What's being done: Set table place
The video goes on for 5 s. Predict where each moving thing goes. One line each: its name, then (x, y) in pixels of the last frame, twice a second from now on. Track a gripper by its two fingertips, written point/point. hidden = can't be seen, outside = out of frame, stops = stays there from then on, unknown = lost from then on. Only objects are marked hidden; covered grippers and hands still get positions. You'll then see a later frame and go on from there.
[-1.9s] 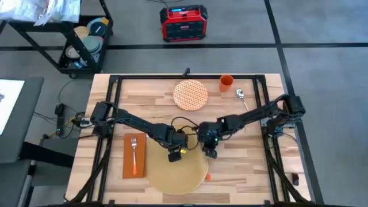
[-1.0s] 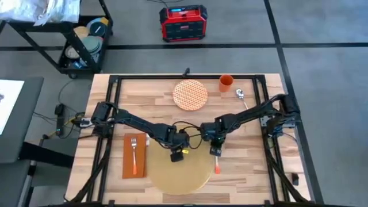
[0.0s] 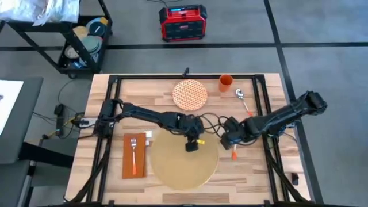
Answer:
knife with orange handle: (235, 140) (235, 140) (235, 140) (233, 139) (231, 140) (229, 141) (222, 145) (211, 149) (211, 151) (212, 149) (212, 148)
left gripper: (190, 139)/(193, 131) (192, 137)/(197, 130) (194, 141)/(197, 137) (194, 143)/(197, 140) (194, 143)/(196, 140) (194, 143)/(196, 140) (194, 143)/(196, 140) (194, 143)/(196, 140) (193, 147)/(194, 143) (193, 144)/(194, 141) (194, 143)/(195, 140)
right gripper: (228, 143)/(233, 147) (232, 149)/(238, 151) (232, 147)/(237, 149) (231, 146)/(235, 147) (229, 145)/(233, 145) (227, 144)/(231, 144) (223, 145)/(226, 145) (217, 148)/(222, 149) (228, 158)/(232, 163) (220, 158)/(224, 162) (218, 158)/(222, 159)

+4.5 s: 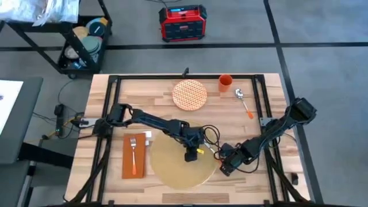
right gripper: (220, 158)/(224, 162) (218, 158)/(222, 159) (216, 158)/(220, 157) (216, 154)/(221, 153) (215, 151)/(220, 150) (211, 151)/(216, 150) (210, 150)/(215, 149) (209, 149)/(214, 148) stops

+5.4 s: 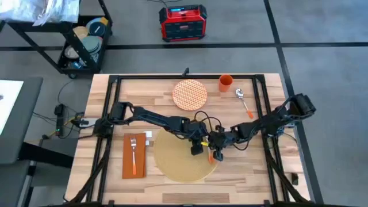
left gripper: (195, 139)/(197, 136) (194, 139)/(196, 136) (193, 141)/(194, 137) (192, 137)/(194, 133) (186, 140)/(188, 133) (182, 142)/(183, 137) (179, 144)/(181, 140) stops
right gripper: (208, 145)/(212, 145) (209, 148)/(213, 147) (208, 147)/(213, 146) (208, 144)/(213, 144) (208, 144)/(213, 143) (208, 144)/(212, 143) (208, 143)/(213, 142) (211, 141)/(214, 140) (213, 140)/(218, 139) (221, 132)/(227, 132) (225, 119)/(231, 119)

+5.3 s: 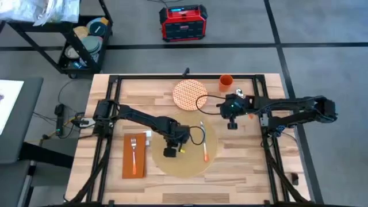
spoon with orange handle: (245, 103) (245, 103) (245, 103) (245, 103) (245, 103) (245, 104) (247, 106) (241, 113) (221, 131) (205, 137) (208, 140)
left gripper: (176, 144)/(178, 140) (172, 143)/(174, 137) (171, 129)/(172, 123) (170, 117)/(171, 110) (169, 110)/(169, 103) (168, 106)/(168, 99) (167, 106)/(168, 99) (166, 106)/(167, 99) (165, 105)/(165, 98) (163, 102)/(164, 95) (163, 101)/(163, 94)
right gripper: (226, 116)/(232, 116) (226, 116)/(232, 116) (232, 108)/(239, 109) (238, 102)/(245, 102) (239, 100)/(246, 99) (241, 99)/(246, 97) (243, 99)/(246, 98) (237, 106)/(240, 105) (218, 124)/(221, 123) (202, 131)/(205, 130) (206, 134)/(209, 133)

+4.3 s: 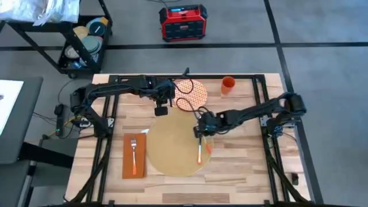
spoon with orange handle: (204, 136) (207, 139) (210, 142) (210, 143) (208, 143) (206, 143) stops
left gripper: (163, 102)/(164, 95) (163, 102)/(163, 95) (162, 101)/(163, 94) (162, 100)/(163, 94) (162, 100)/(163, 93) (162, 100)/(163, 93) (163, 100)/(163, 93) (163, 100)/(164, 93) (164, 102)/(165, 95) (164, 103)/(167, 96) (161, 85)/(164, 79)
right gripper: (201, 130)/(204, 129) (204, 133)/(207, 132) (208, 136)/(211, 135) (208, 137)/(211, 136) (206, 137)/(209, 136) (204, 137)/(206, 136) (203, 136)/(207, 135) (201, 134)/(207, 134) (204, 126)/(210, 126) (216, 94)/(222, 95) (209, 88)/(214, 92)

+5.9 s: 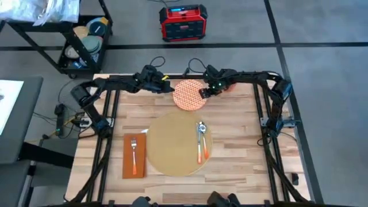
orange patterned plate: (190, 95) (190, 95) (190, 95) (187, 98) (187, 99) (187, 103) (179, 108) (171, 115) (171, 136) (175, 139) (178, 139)
left gripper: (171, 93)/(174, 90) (169, 96)/(171, 91) (173, 95)/(175, 91) (174, 97)/(176, 94) (175, 96)/(176, 94) (175, 99)/(176, 97) (167, 103)/(169, 101) (158, 110)/(159, 108) (159, 130)/(160, 128) (162, 134)/(164, 132) (166, 134)/(167, 132)
right gripper: (206, 91)/(209, 95) (205, 91)/(208, 95) (204, 91)/(207, 95) (202, 92)/(205, 95) (201, 93)/(204, 96) (195, 94)/(198, 97) (203, 94)/(207, 97) (219, 93)/(224, 97) (223, 96)/(228, 100) stops

